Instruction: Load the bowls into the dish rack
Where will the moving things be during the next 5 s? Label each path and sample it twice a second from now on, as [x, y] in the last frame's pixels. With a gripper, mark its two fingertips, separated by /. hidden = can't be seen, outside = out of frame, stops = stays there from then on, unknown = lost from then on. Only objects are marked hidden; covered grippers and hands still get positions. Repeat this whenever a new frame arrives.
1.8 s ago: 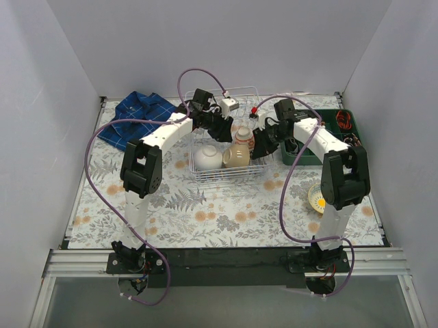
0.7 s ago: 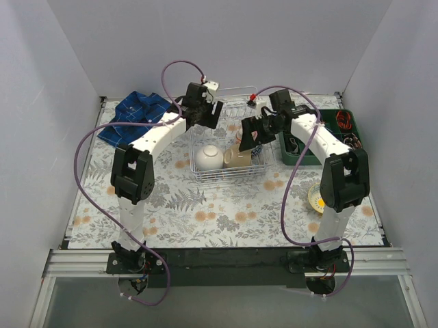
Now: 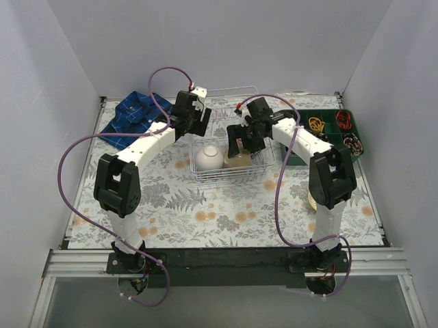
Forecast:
white wire dish rack: [229, 137] [229, 137] [233, 136] [237, 135] [242, 135] [242, 135] [241, 135] [241, 135] [240, 135] [239, 135] [237, 135]
white bowl: [209, 158] [209, 158] [212, 158] [215, 158] [222, 157] [222, 157] [222, 159] [222, 161] [222, 161] [221, 161] [218, 162]
tan bowl: [237, 158] [240, 158] [242, 158] [244, 157] [252, 155] [252, 154] [252, 154] [252, 154] [254, 154] [257, 155] [258, 157]
red and white patterned bowl: [246, 139] [246, 139] [247, 138] [248, 137] [257, 136] [258, 135] [258, 135] [254, 136] [244, 137] [236, 137] [233, 138]
blue zigzag patterned bowl: [249, 147] hidden hidden hidden hidden [259, 143] [259, 143] [255, 143] [244, 145] [236, 146] [233, 147]
robot's left gripper: [184, 123]/[202, 128] [184, 123]/[201, 129] [186, 125]/[203, 132] [190, 125]/[206, 131] [201, 128]/[215, 134] [221, 133]/[222, 134] [219, 144]/[219, 145] [217, 148]/[218, 149] [216, 148]/[216, 148] [215, 148]/[216, 148] [212, 147]/[213, 148]
robot's right gripper: [229, 156]/[246, 153] [235, 157]/[245, 159] [233, 155]/[236, 161] [242, 149]/[252, 156] [248, 145]/[261, 148] [255, 136]/[269, 136] [266, 129]/[266, 129] [261, 131]/[261, 131] [248, 132]/[248, 132] [245, 133]/[245, 133] [245, 137]/[245, 137]

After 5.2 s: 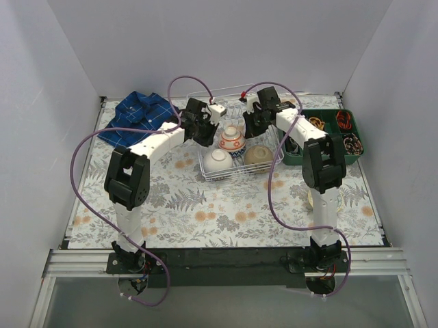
white wire dish rack: [236, 135] [236, 135] [236, 135] [236, 135] [236, 135] [236, 135] [236, 135] [236, 135] [236, 135] [227, 136] [227, 137]
white bowl: [218, 162] [218, 162] [218, 162] [218, 162] [218, 162] [218, 162] [218, 162] [218, 162] [217, 162] [207, 163] [206, 163]
tan bowl: [259, 158] [259, 158] [259, 158] [259, 158] [259, 158] [259, 158] [259, 158] [259, 158] [258, 158] [250, 165] [248, 167]
yellow patterned bowl: [324, 199] [324, 199] [324, 199] [326, 199] [325, 200] [319, 193] [309, 180] [299, 166] [298, 154] [282, 146] [256, 155]
robot's left gripper: [212, 143]/[213, 144] [214, 111]/[227, 119] [202, 114]/[217, 124] [193, 123]/[209, 133] [189, 127]/[205, 137] [209, 140]/[219, 154] [227, 156]/[232, 172] [237, 160]/[240, 167] [238, 168]/[238, 169] [223, 172]/[223, 173] [221, 143]/[227, 154]
robot's right gripper: [247, 137]/[247, 137] [267, 127]/[284, 118] [307, 182]/[322, 167] [302, 203]/[314, 189] [309, 211]/[317, 203] [318, 201]/[318, 201] [305, 173]/[305, 173] [298, 157]/[298, 157] [295, 145]/[295, 145] [280, 136]/[280, 136] [258, 138]/[258, 138]

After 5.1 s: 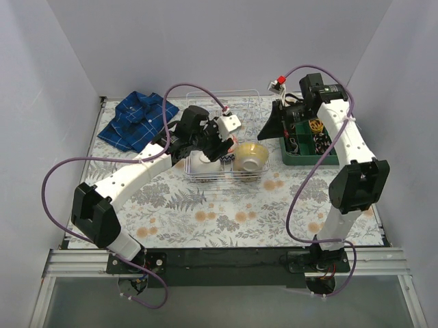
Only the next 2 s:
robot's left gripper: [222, 142]/[228, 153] [222, 143]/[229, 152] [208, 127]/[223, 140] [176, 107]/[200, 114] [149, 110]/[174, 112]
robot's right gripper: [257, 138]/[257, 138] [250, 136]/[250, 136] [261, 146]/[264, 143] [275, 145]/[293, 138] [297, 143]/[321, 140]

